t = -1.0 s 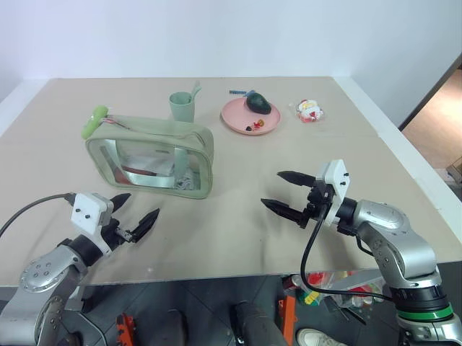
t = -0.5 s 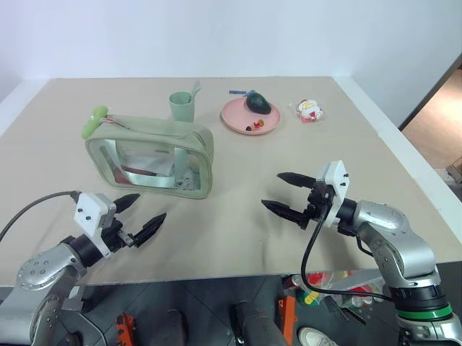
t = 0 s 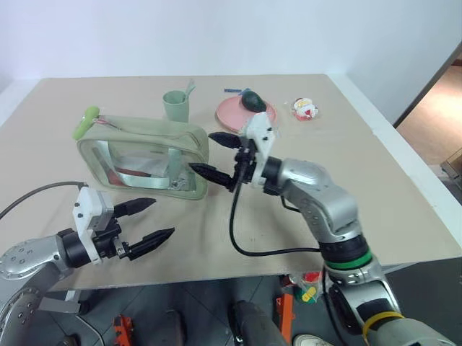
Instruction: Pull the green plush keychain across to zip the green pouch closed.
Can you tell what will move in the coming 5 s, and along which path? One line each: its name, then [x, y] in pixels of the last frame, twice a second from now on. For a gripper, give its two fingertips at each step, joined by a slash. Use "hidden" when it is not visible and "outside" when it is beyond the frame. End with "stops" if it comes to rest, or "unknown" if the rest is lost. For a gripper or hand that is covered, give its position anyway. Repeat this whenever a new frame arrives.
green pouch with clear window: [144, 156] [144, 156] [160, 157] [198, 161] [219, 167] [216, 168] stops
green plush ring keychain: [86, 123] [86, 123] [99, 129] [135, 140] [158, 142] [155, 141] [153, 140] [155, 140] [192, 92] [220, 138] [208, 140]
left gripper: [156, 200]/[175, 228] [159, 198]/[179, 225] [165, 194]/[186, 221] [172, 190]/[193, 217] [170, 177]/[187, 199] [159, 152]/[166, 163] [154, 136]/[154, 140] [149, 141]/[151, 144] [183, 86]/[183, 89] [216, 133]/[217, 136] [176, 135]/[193, 155]
right gripper: [208, 136]/[188, 164] [200, 143]/[187, 155] [214, 143]/[205, 149] [256, 145]/[249, 152] [279, 155]/[271, 163] [275, 158]/[266, 165] [272, 160]/[264, 167] stops

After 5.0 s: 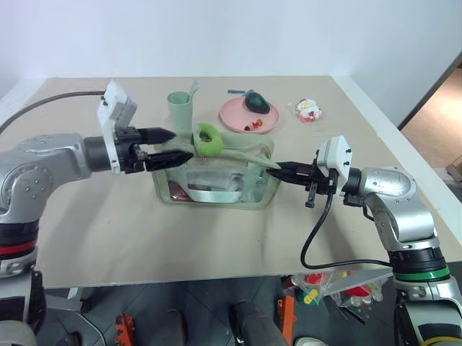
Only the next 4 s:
green pouch with clear window: [216, 169] [216, 169] [216, 169] [222, 169] [227, 168] [227, 168] [240, 167] [244, 165] [245, 164]
green plush ring keychain: [208, 140] [208, 140] [208, 139] [213, 139] [219, 138] [217, 139] [247, 105] hidden hidden
left gripper: [176, 135]/[193, 155] [141, 149]/[165, 170] [164, 150]/[170, 156] [169, 152]/[175, 156] [174, 152]/[180, 154] [175, 151]/[182, 154] [186, 151]/[193, 154] [191, 150]/[197, 152] [193, 149]/[200, 151]
right gripper: [274, 163]/[266, 170] [274, 162]/[265, 169] [274, 161]/[265, 169] [253, 115]/[242, 155] [214, 118]/[204, 162] [216, 143]/[212, 150] [250, 105]/[243, 114] [284, 150]/[279, 156] [302, 178]/[299, 182]

